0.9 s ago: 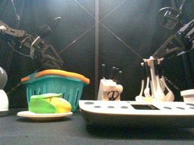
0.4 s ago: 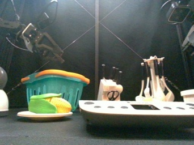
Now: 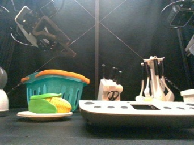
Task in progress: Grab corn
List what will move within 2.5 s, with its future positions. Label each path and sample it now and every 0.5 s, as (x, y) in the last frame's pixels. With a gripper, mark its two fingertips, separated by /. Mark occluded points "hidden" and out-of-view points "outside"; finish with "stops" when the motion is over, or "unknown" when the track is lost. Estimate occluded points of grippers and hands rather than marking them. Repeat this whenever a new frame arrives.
toy corn with green husk: (50, 104) (50, 104) (50, 104) (53, 95) (56, 85) (59, 77)
left gripper: (70, 41)/(75, 55) (72, 49)/(75, 64) (44, 73)/(57, 86) (48, 75)/(60, 83) (52, 77)/(62, 79) (55, 78)/(65, 77)
right gripper: outside (175, 71)/(171, 70) (177, 74)/(173, 72) (178, 76)/(174, 75) (180, 79)/(176, 77) (181, 81)/(177, 79)

